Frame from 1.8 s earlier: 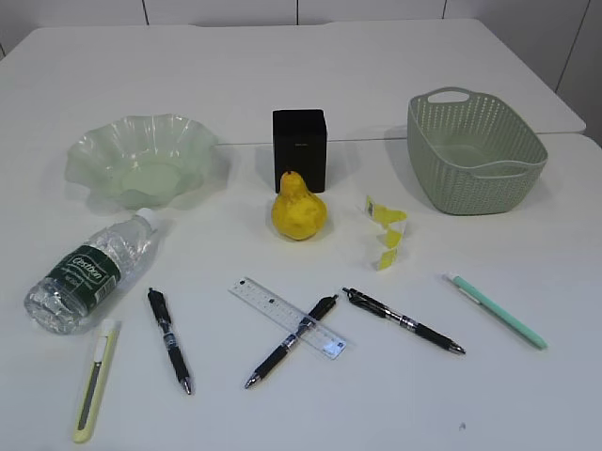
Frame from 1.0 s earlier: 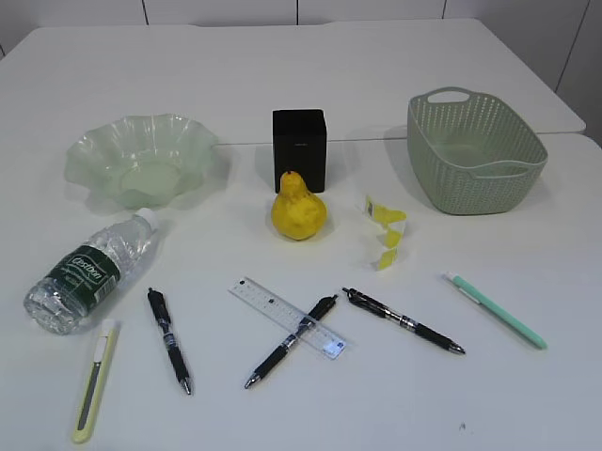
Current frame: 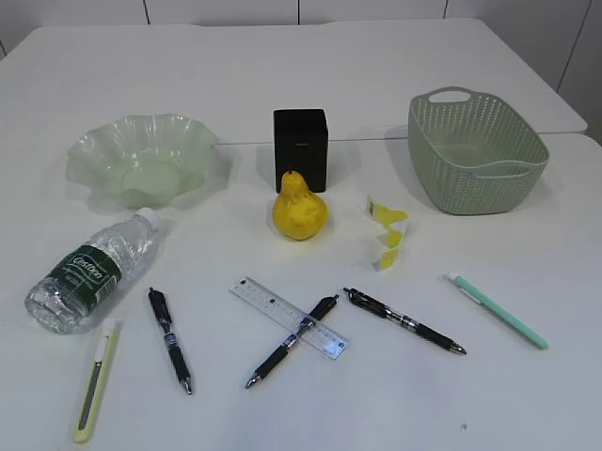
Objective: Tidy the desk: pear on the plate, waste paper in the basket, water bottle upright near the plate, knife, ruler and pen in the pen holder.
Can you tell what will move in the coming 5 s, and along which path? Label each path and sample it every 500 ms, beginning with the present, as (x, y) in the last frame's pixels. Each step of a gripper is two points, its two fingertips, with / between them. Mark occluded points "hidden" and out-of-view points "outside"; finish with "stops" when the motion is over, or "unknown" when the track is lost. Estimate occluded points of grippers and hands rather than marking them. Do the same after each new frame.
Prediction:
robot's left gripper: outside outside outside outside (204, 100)/(250, 111) (234, 144)/(280, 156) (272, 148)/(314, 156) (271, 161)/(311, 169) (276, 158)/(316, 165) (272, 168)/(310, 173) (278, 177)/(316, 181)

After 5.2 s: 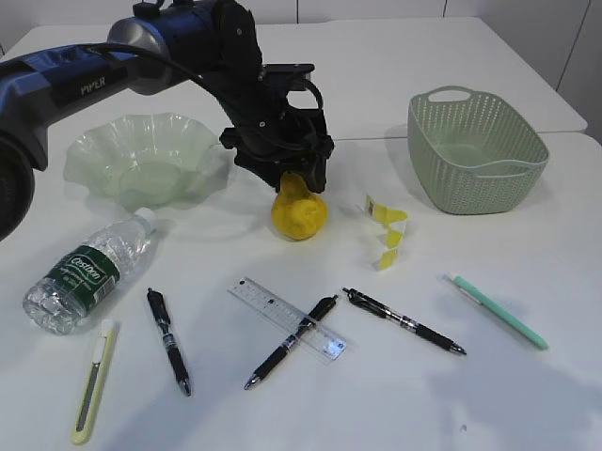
robot's left gripper: (279, 177)/(316, 181) (279, 178)/(315, 182) (280, 178)/(314, 181) (283, 182)/(310, 185) (283, 189)/(310, 192) (285, 191)/(302, 193) (281, 196)/(297, 199) (279, 197)/(297, 200) (277, 198)/(297, 201) (278, 180)/(304, 184) (286, 167)/(314, 170)

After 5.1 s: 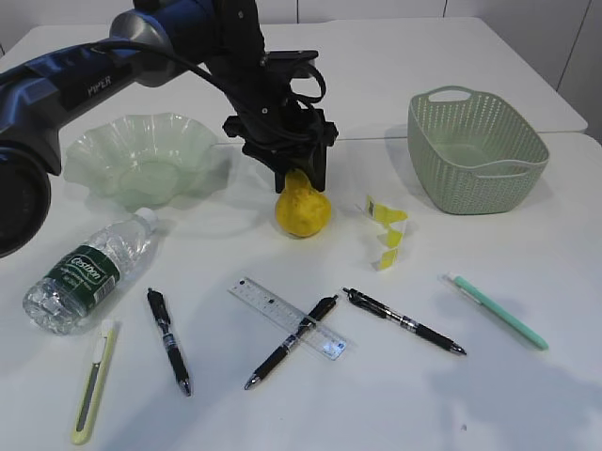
yellow pear: (302, 206) (302, 206) (304, 207) (305, 207) (306, 207) (310, 189) (309, 147) (265, 78) (190, 47) (137, 90) (143, 154)
robot's left gripper: (286, 167)/(315, 170) (287, 170)/(315, 173) (290, 182)/(318, 184) (294, 186)/(315, 187) (294, 188)/(311, 190) (298, 164)/(316, 164) (297, 124)/(315, 123) (252, 44)/(273, 45) (166, 16)/(187, 16) (94, 54)/(114, 53) (122, 131)/(140, 130)

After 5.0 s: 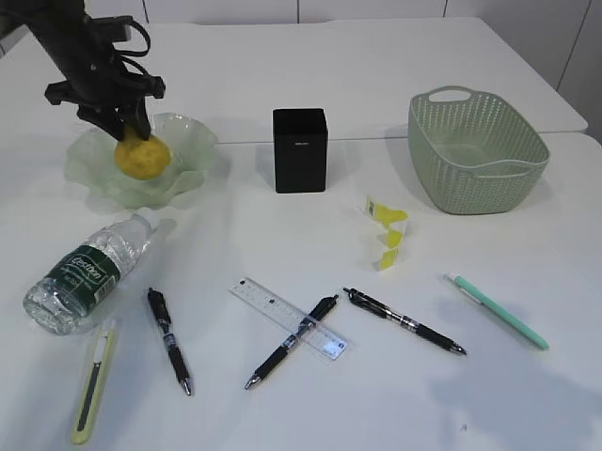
yellow pear: (142, 153) (148, 160) stops
robot's left gripper: (121, 128)/(139, 127) (129, 139)/(146, 138) (131, 148)/(150, 147) (128, 150)/(159, 148) (118, 131)/(158, 128) (85, 52)/(130, 48) outside outside stops
robot's right gripper: outside outside outside outside outside outside (599, 346)/outside (576, 331)/outside (549, 322)/outside (442, 218)/(487, 228) (371, 195)/(409, 195)

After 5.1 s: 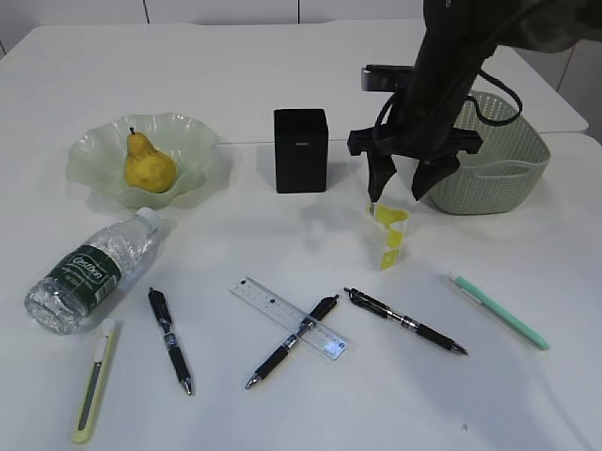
yellow and white waste paper: (388, 230) (388, 230) (389, 231) (387, 232) (373, 218) (360, 156) (440, 98) (479, 98) (476, 146) (475, 165) (476, 165)
robot's right gripper: (374, 196)/(412, 194) (380, 216)/(417, 212) (380, 233)/(416, 229) (385, 235)/(409, 233) (395, 230)/(397, 230) (376, 160)/(377, 160) (443, 97)/(444, 97) (507, 98)/(508, 98) (485, 139)/(509, 140) (473, 124)/(513, 127) outside

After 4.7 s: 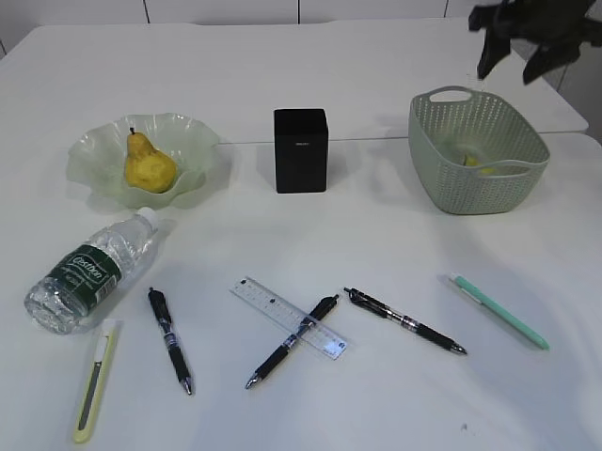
clear water bottle with green label: (90, 272) (90, 272) (90, 272) (90, 272) (90, 272) (90, 272) (90, 272) (91, 273) (91, 274) (82, 277) (71, 271)
robot's left gripper: outside outside outside outside (11, 155)/(70, 171) (81, 197)/(130, 213) (78, 218)/(124, 236) (89, 236)/(133, 253) (100, 243)/(141, 260) (100, 251)/(126, 261) (94, 251)/(118, 260)
robot's right gripper: (484, 70)/(524, 74) outside outside outside outside outside stops

